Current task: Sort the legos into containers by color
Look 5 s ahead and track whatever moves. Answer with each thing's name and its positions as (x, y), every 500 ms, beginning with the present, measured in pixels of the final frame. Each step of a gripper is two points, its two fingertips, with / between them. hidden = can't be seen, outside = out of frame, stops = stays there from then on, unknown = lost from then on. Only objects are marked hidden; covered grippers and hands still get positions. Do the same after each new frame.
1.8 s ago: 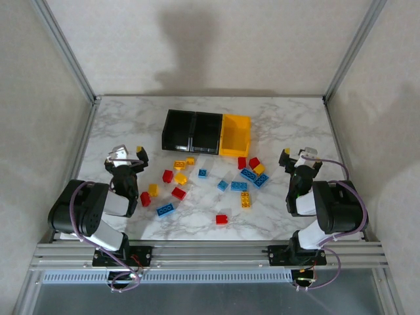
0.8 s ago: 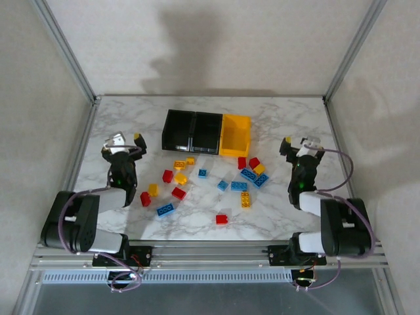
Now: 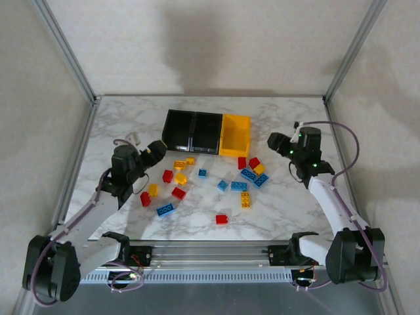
long yellow brick: (245, 199) (245, 199) hidden hidden hidden hidden hidden hidden hidden (234, 139) (234, 139)
robot's left gripper: (151, 151)/(162, 144) (166, 177)/(177, 172) (173, 182)/(185, 178) (173, 183)/(185, 178) (176, 177)/(188, 172) (172, 175)/(183, 169) (172, 176)/(184, 169) (173, 174)/(184, 168) (177, 172)/(189, 167) (188, 177)/(202, 173) (189, 177)/(202, 173)
robot's right gripper: (272, 137)/(285, 143) (249, 177)/(264, 180) (241, 202)/(255, 203) (240, 196)/(247, 196) (233, 151)/(239, 151) (231, 137)/(237, 138) (231, 140)/(238, 141) (231, 132)/(242, 135) (248, 155)/(262, 158) (254, 165)/(269, 169) (254, 168)/(266, 171)

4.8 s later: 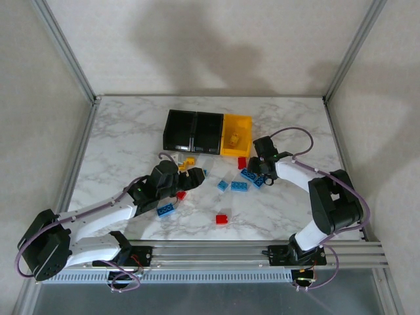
robot's right gripper: (253, 168)/(267, 171) (255, 168)/(267, 171) (256, 168)/(267, 171) (259, 166)/(271, 170) (259, 167)/(270, 171) (261, 168)/(268, 171) (264, 159)/(271, 161) (247, 137)/(253, 138) (230, 131)/(236, 132) (228, 131)/(235, 133) (231, 128)/(241, 131)

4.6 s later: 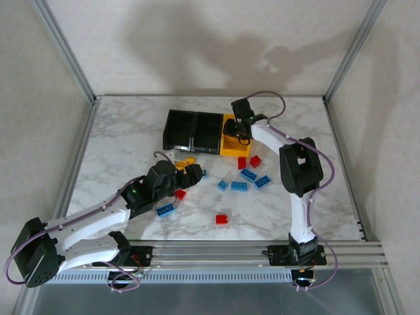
small yellow brick: hidden hidden hidden (153, 190) (153, 190) (156, 190) (165, 184) (188, 167) hidden hidden (242, 144)
robot's left gripper: (186, 173)/(200, 168) (183, 174)/(197, 169) (170, 177)/(184, 170) (150, 181)/(165, 173) (145, 187)/(161, 181) (151, 188)/(160, 185) (158, 181)/(164, 179) (195, 156)/(202, 155) (233, 140)/(239, 139) (240, 141)/(246, 140) (238, 139)/(248, 137)
robot's right gripper: (228, 131)/(236, 133) (233, 128)/(244, 130) (231, 161)/(242, 162) (215, 174)/(226, 172) (216, 176)/(228, 176) (219, 179)/(231, 178) (221, 176)/(234, 176) (246, 169)/(259, 172) (255, 175)/(268, 180) (259, 177)/(272, 183) (260, 177)/(273, 183)

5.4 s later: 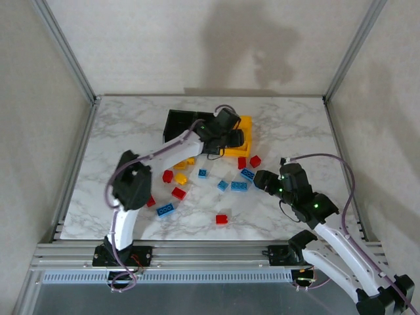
small yellow brick: (180, 179) (180, 179) hidden hidden hidden hidden hidden hidden (240, 135) stops
robot's left gripper: (228, 140)/(240, 139) (181, 173)/(197, 169) (173, 180)/(190, 175) (177, 178)/(190, 174) (180, 176)/(186, 174) (206, 149)/(211, 147) (235, 130)/(241, 129) (240, 131)/(246, 130) (236, 129)/(248, 127) (205, 140)/(220, 137) (173, 160)/(190, 158)
robot's right gripper: (258, 176)/(271, 181) (240, 176)/(254, 179) (241, 174)/(255, 177) (243, 177)/(257, 180) (243, 177)/(257, 180) (246, 176)/(261, 179) (250, 177)/(265, 181) (258, 180)/(272, 185) (257, 180)/(272, 185) (251, 177)/(267, 181) (242, 174)/(258, 178)

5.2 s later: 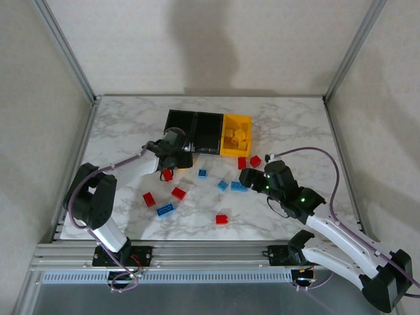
medium yellow brick: (180, 165) (180, 165) hidden hidden hidden hidden hidden (232, 145) stops
robot's left gripper: (170, 162)/(187, 160) (171, 160)/(188, 161) (173, 166)/(185, 167) (174, 164)/(184, 165) (201, 149)/(211, 150) (232, 138)/(242, 139) (229, 137)/(242, 138) (203, 148)/(220, 149) (193, 174)/(209, 175) (199, 172)/(204, 172) (205, 138)/(210, 138)
robot's right gripper: (243, 173)/(258, 177) (245, 173)/(260, 177) (246, 175)/(261, 179) (246, 175)/(261, 179) (246, 175)/(261, 179) (253, 179)/(268, 184) (256, 181)/(270, 186) (244, 178)/(260, 181) (232, 178)/(247, 180) stops

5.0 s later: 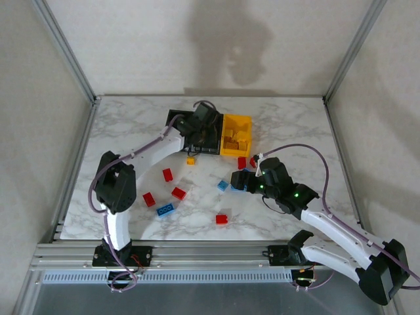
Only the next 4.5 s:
red brick: (167, 175) (167, 175) (167, 175) (167, 175) (167, 175) (167, 175) hidden hidden (182, 138) (182, 138)
robot's left gripper: (205, 134)/(211, 134) (206, 136)/(212, 136) (203, 135)/(214, 135) (175, 146)/(190, 144) (157, 171)/(173, 167) (163, 173)/(170, 172) (168, 155)/(173, 154) (175, 128)/(180, 127) (175, 135)/(180, 134) (174, 134)/(184, 131)
robot's right gripper: (233, 177)/(247, 179) (235, 176)/(249, 178) (235, 176)/(249, 178) (225, 181)/(240, 180) (196, 183)/(210, 179) (198, 182)/(212, 177) (201, 178)/(216, 174) (207, 179)/(222, 176) (210, 179)/(225, 176) (212, 178)/(228, 175)

